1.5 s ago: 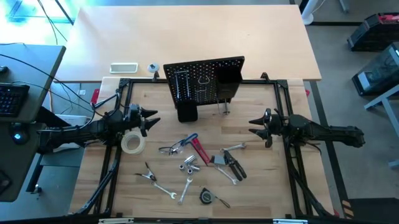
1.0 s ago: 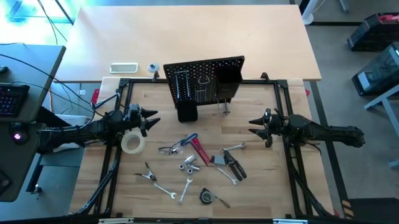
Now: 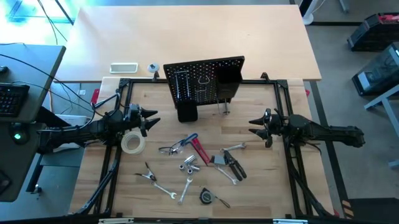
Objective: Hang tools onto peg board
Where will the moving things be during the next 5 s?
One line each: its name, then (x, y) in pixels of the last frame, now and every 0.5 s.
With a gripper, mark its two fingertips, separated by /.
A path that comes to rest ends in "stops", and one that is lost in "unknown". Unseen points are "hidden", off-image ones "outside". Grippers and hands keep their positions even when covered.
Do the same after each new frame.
black pegboard: (204, 84) (204, 84) (204, 84) (204, 84) (205, 82) (209, 76) (211, 73) stops
robot's left gripper: (158, 113)/(160, 119) (149, 97)/(152, 107) (162, 97)/(168, 105) (173, 93)/(178, 101) (182, 93)/(184, 98) (189, 88)/(190, 89) (188, 82)/(189, 83) (188, 79)/(189, 82) (188, 76)/(190, 83) (187, 76)/(190, 83) (177, 79)/(181, 88)

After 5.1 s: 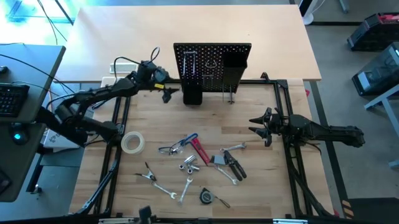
silver socket: (182, 167) (182, 167) (182, 167) hidden hidden hidden (190, 103) hidden hidden hidden hidden
robot's left gripper: (176, 83)/(179, 91) (176, 130)/(175, 139) (183, 159)/(180, 170) (184, 161)/(182, 170) (186, 164)/(185, 168) (185, 153)/(184, 157) (187, 106)/(188, 110) (193, 97)/(194, 101) (196, 96)/(197, 100) stops

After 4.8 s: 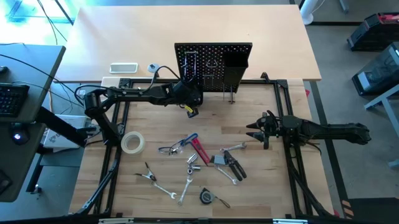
robot's left gripper: (197, 97)/(199, 101) (198, 96)/(200, 101) (198, 94)/(199, 99) (199, 92)/(201, 97) (197, 94)/(199, 99) (198, 95)/(199, 100) (198, 95)/(199, 101) (197, 94)/(200, 101) (198, 92)/(200, 100) (191, 100)/(193, 109) (183, 131)/(183, 139)

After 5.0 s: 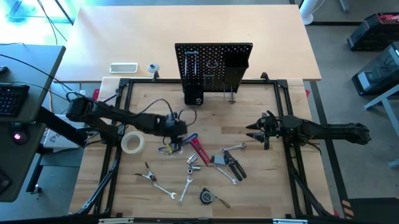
silver socket: (190, 170) (190, 170) (190, 170) (190, 170) (191, 160) (188, 122) (191, 98) (192, 94) (193, 91) (195, 93) (198, 94)
silver socket: (192, 159) (192, 158) (192, 158) (192, 158) (188, 151) (186, 148) (187, 149) (189, 150) stops
silver socket: (195, 167) (195, 167) (195, 167) (195, 167) (196, 158) stops
robot's left gripper: (183, 131)/(183, 139) (188, 160)/(186, 169) (192, 167)/(190, 175) (192, 169)/(191, 174) (193, 158)/(193, 161) (190, 118)/(191, 121) (191, 97)/(192, 100) (193, 91)/(194, 94) (194, 90)/(195, 93) (195, 92)/(197, 95) (199, 92)/(200, 95)

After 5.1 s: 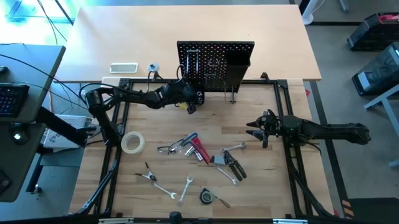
robot's left gripper: (199, 93)/(200, 96) (199, 91)/(201, 96) (200, 90)/(202, 95) (199, 90)/(201, 95) (192, 96)/(193, 101) (186, 107)/(187, 112) (185, 139)/(185, 145) (184, 145)/(184, 151) (184, 147)/(184, 153) (183, 153)/(183, 158) (184, 154)/(184, 159)
robot's right gripper: (246, 131)/(246, 125) (246, 131)/(246, 125) (246, 131)/(246, 125) (246, 133)/(246, 127) (244, 141)/(244, 135) (239, 146)/(238, 139) (221, 154)/(220, 147) (203, 160)/(204, 153) (198, 157)/(201, 150) (190, 156)/(193, 150) (199, 156)/(202, 151)

